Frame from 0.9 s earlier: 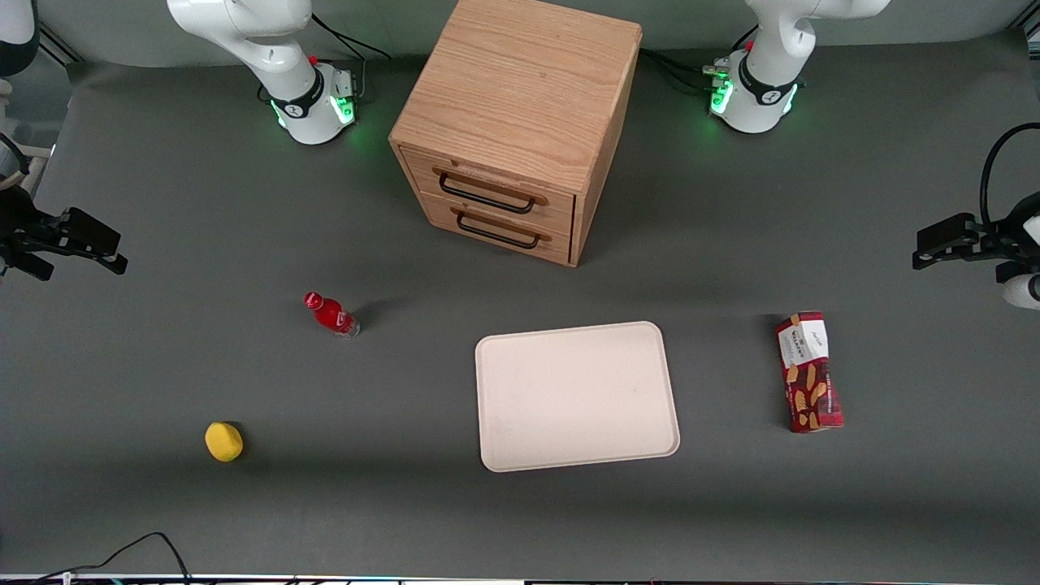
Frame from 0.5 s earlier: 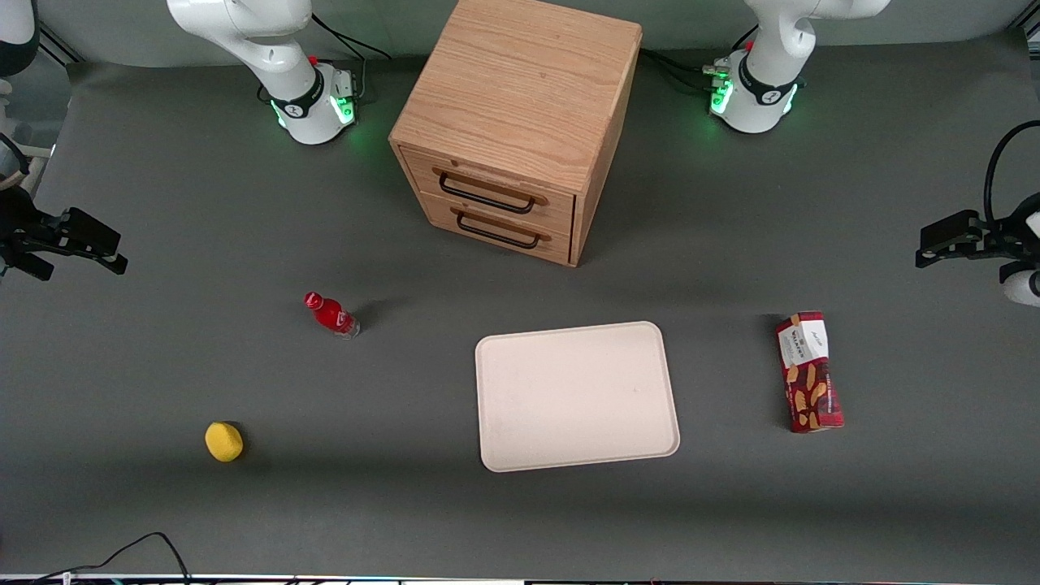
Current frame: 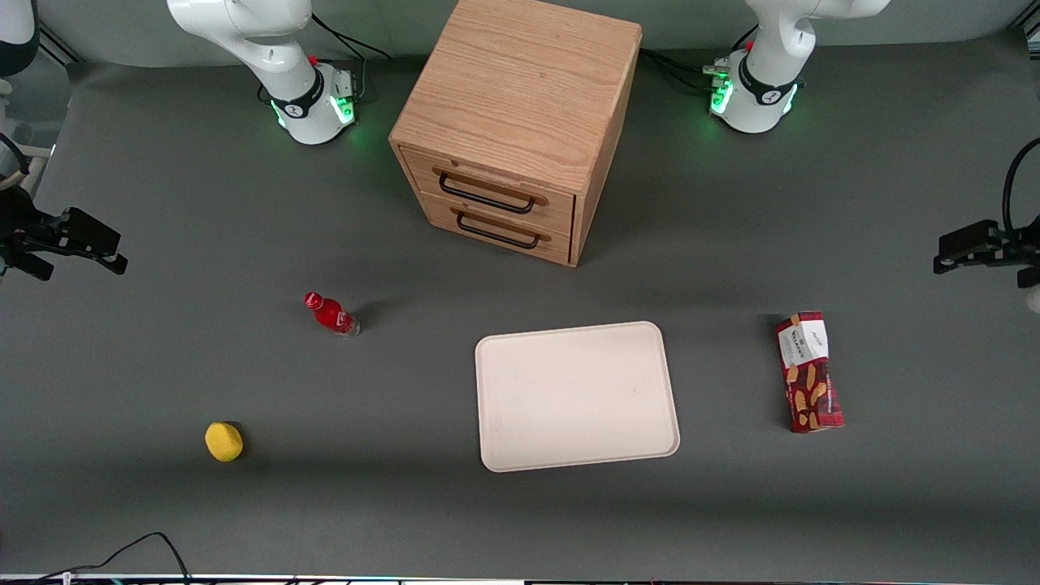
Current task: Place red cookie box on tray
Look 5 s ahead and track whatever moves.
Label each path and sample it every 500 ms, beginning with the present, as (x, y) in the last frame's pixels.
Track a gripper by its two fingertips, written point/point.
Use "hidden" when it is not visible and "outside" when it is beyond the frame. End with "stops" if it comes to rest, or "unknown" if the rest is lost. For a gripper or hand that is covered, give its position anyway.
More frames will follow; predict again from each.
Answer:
red cookie box: (809, 372) (809, 372) (809, 372) (812, 373) (817, 374) (837, 346) (778, 327) (658, 347) (642, 367) (636, 378) (635, 379)
gripper: (938, 267)/(1016, 280) (898, 340)/(965, 351) (824, 378)/(876, 380) (798, 382)/(845, 383) (814, 381)/(824, 381) (831, 373)/(836, 373) (781, 323)/(786, 322) (654, 358)/(659, 357) (638, 373)/(642, 373) (633, 381)/(637, 381) (627, 386)/(648, 386)

